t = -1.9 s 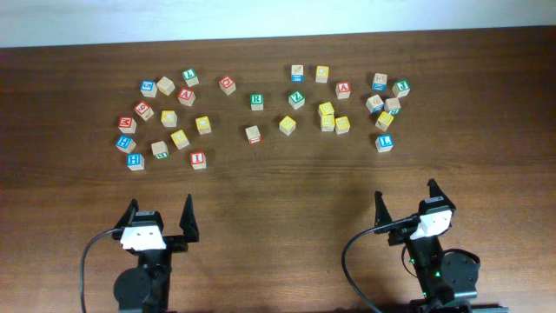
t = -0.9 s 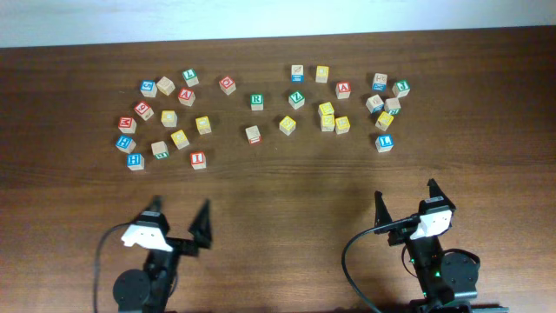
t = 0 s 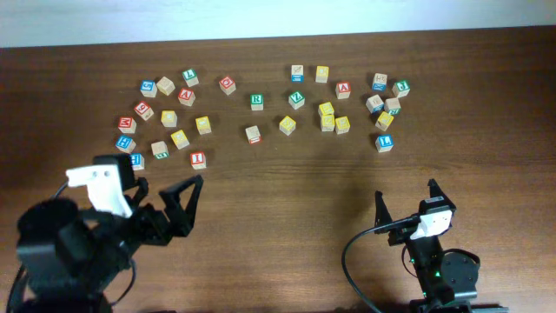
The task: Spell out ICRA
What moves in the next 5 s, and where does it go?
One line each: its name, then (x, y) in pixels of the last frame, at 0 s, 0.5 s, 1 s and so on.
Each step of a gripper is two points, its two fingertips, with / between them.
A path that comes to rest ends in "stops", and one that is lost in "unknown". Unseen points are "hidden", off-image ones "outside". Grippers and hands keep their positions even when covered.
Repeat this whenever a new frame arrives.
red letter I block: (198, 160) (198, 160) (198, 160) (198, 160) hidden hidden hidden (214, 177) hidden hidden hidden
robot's left gripper: (148, 180)/(194, 179) (143, 194)/(187, 179) (168, 172)/(210, 161) (180, 165)/(210, 156) (179, 164)/(206, 156) (189, 163)/(208, 159) (195, 161)/(203, 159) (211, 176)/(220, 174) (248, 213)/(258, 213) (246, 195)/(256, 194) (246, 195)/(254, 194)

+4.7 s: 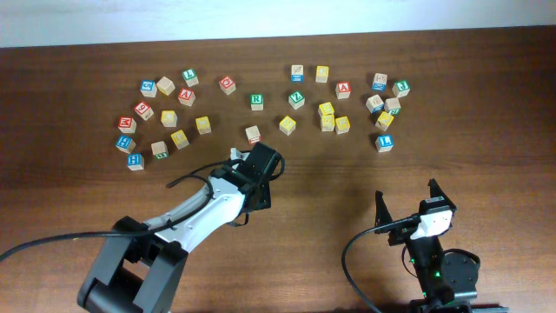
robot's left gripper: (243, 198)/(253, 197) (245, 195)/(255, 194) (231, 188)/(252, 185) (102, 166)/(135, 143) (105, 133)/(148, 117) (111, 101)/(151, 90) (151, 93)/(181, 95) (157, 110)/(181, 111) (161, 117)/(178, 119) (164, 119)/(178, 120) (166, 117)/(176, 118)

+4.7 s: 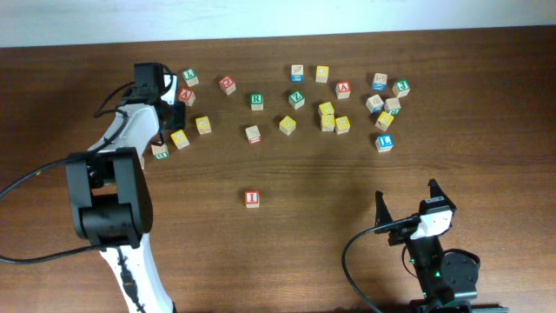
yellow letter C block: hidden hidden hidden (238, 140) (274, 204) (308, 263) stops
robot's left gripper: (164, 117)/(177, 117) (167, 119)/(175, 119) (166, 97)/(174, 96) (247, 143)/(257, 143) (260, 178)/(296, 183) (230, 195)/(275, 192) (142, 211)/(188, 187) (140, 208)/(185, 181) stops
robot's right gripper: (378, 193)/(422, 183) (378, 193)/(422, 183) (378, 193)/(422, 183) (378, 193)/(422, 183) (378, 193)/(422, 183) (378, 193)/(422, 183) (357, 207)/(395, 184) (339, 284)/(356, 229) (375, 245)/(421, 188) (362, 225)/(382, 168) (321, 198)/(361, 195)

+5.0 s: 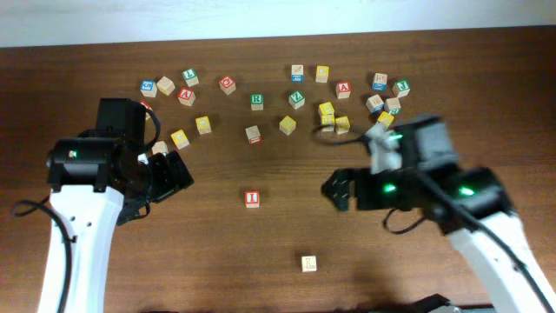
yellow letter C block: (308, 263) (308, 263) (308, 263) (308, 263) hidden hidden hidden hidden (337, 188) (337, 189) (317, 192)
robot's right gripper: (323, 192)/(363, 190) (293, 253)/(336, 244) (286, 273)/(325, 263) (295, 277)/(321, 272) (301, 273)/(311, 271) (317, 199)/(325, 197) (330, 207)/(346, 200) (317, 185)/(354, 179) (324, 193)/(350, 182) (332, 195)/(345, 189) (321, 197)/(328, 195)

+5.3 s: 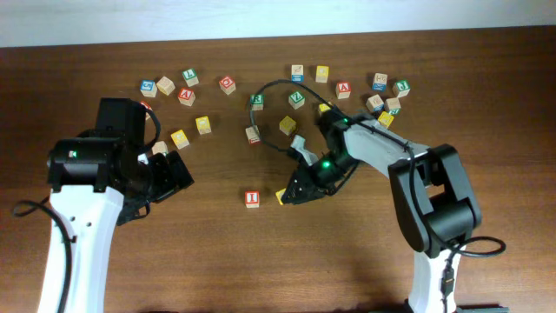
yellow letter C block: (283, 197) (297, 200) (305, 200) (305, 200) (305, 200) (305, 200) hidden (302, 208) (308, 206) hidden (305, 206)
robot's right gripper: (284, 201)/(288, 201) (295, 203)/(304, 207) (328, 179)/(347, 183) (311, 171)/(357, 162) (300, 200)/(326, 170) (300, 210)/(311, 188) (300, 206)/(306, 195) (289, 210)/(306, 198) (302, 217)/(314, 202) (307, 210)/(315, 199) (288, 208)/(297, 203)

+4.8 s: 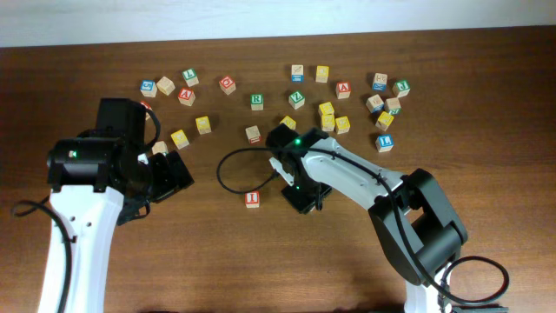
yellow letter C block: (308, 204) (302, 208) (294, 207) (283, 200) (277, 197) (277, 200) (279, 200) (277, 200) stops
robot's right gripper: (303, 209)/(313, 201) (285, 214)/(306, 205) (292, 214)/(302, 210) (272, 199)/(280, 198) (267, 205)/(275, 204) (264, 201)/(277, 201) (277, 182)/(289, 183) (293, 199)/(294, 199) (284, 201)/(284, 201) (297, 190)/(298, 190) (329, 118)/(368, 131)

